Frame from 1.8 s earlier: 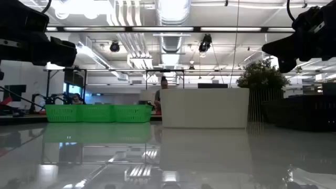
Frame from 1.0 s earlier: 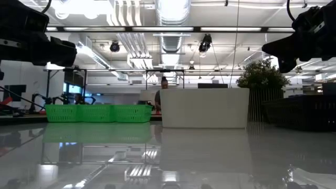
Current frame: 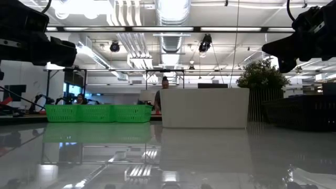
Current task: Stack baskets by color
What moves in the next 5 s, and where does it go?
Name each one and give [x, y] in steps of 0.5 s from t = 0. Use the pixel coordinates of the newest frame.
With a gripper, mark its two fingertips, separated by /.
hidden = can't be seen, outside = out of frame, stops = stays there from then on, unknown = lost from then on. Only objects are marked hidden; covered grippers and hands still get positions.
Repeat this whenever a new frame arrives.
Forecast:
robot's left gripper: [72, 58]/[72, 58] [72, 58]/[72, 58] [72, 58]/[72, 58] [75, 48]/[75, 48] outside outside outside outside outside outside outside
robot's right gripper: [263, 58]/[262, 59] [263, 58]/[262, 59] [263, 58]/[262, 59] [263, 57]/[262, 57] [261, 34]/[261, 35] [239, 10]/[239, 11] [227, 10]/[227, 11] [219, 23]/[219, 23] [210, 18]/[210, 18] [200, 25]/[200, 25] [187, 42]/[187, 42]

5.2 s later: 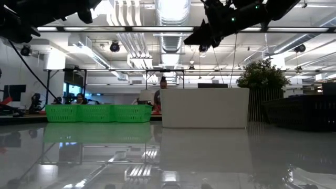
robot's right gripper: [184, 42]/[184, 42] [188, 48]/[188, 48] [188, 48]/[188, 48] [180, 61]/[180, 61] [171, 79]/[172, 79] [177, 87]/[177, 86] [175, 88]/[174, 87] [174, 93]/[174, 91] [168, 101]/[169, 98] [170, 99]/[170, 98] [168, 93]/[168, 93]

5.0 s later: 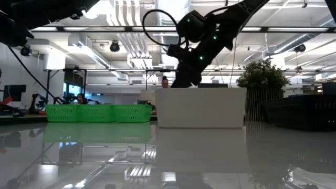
white plastic basket: [201, 108] [201, 107] [201, 107] [202, 107] [204, 107] [204, 107] [204, 107] [205, 106] [206, 104] [188, 105] [171, 79]
robot's right gripper: [168, 93]/[168, 93] [165, 65]/[165, 65] [165, 73]/[165, 73] [171, 92]/[171, 92] [171, 92]/[172, 91] [182, 67]/[187, 72] [232, 68]/[244, 72] [237, 88]/[250, 90] [241, 98]/[247, 99] [221, 92]/[221, 92] [196, 66]/[196, 66]

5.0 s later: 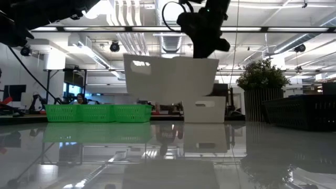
white plastic basket: [171, 79] [184, 64] [193, 69] [202, 75] [203, 76] [202, 75] [202, 75] [202, 75] [202, 77] [201, 78] [204, 84]
robot's right gripper: [196, 66]/[196, 66] [198, 45]/[198, 45] [203, 43]/[203, 43] [209, 53]/[209, 53] [210, 52]/[210, 52] [209, 52]/[209, 52] [209, 52]/[209, 52] [208, 52]/[208, 52] [208, 53]/[208, 53] [208, 56]/[208, 56] [207, 56]/[208, 55]

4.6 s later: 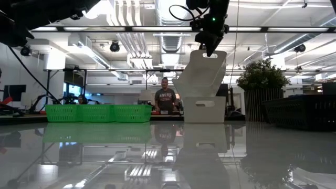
white plastic basket: [201, 78] [204, 85] [208, 92] [208, 92] [208, 92] [208, 92] [208, 92] [204, 90] [197, 77] [192, 69] [190, 62]
robot's right gripper: [208, 56]/[208, 56] [207, 56]/[208, 55] [203, 57]/[205, 57] [192, 57]/[195, 56] [187, 76]/[189, 75] [184, 93]/[187, 91] [187, 97]/[188, 95] [187, 92]/[187, 92] [184, 68]/[184, 68] [182, 63]/[182, 63] [182, 46]/[182, 46]

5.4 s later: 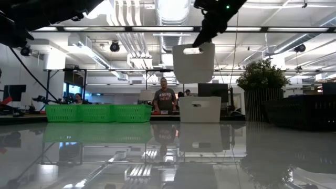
white plastic basket: [194, 64] [201, 67] [202, 69] [201, 74] [201, 78] [201, 82] [201, 89] [200, 100] [200, 103] stops
robot's left gripper: outside outside outside outside outside outside outside outside outside outside [116, 10]/[116, 10]
robot's right gripper: [194, 46]/[194, 46] [200, 52]/[200, 52] [201, 56]/[201, 56] [203, 64]/[203, 64] [201, 62]/[201, 62] [202, 69]/[202, 69] [202, 74]/[202, 74] [200, 89]/[200, 89] [201, 79]/[200, 77] [203, 49]/[203, 49] [192, 47]/[192, 47]

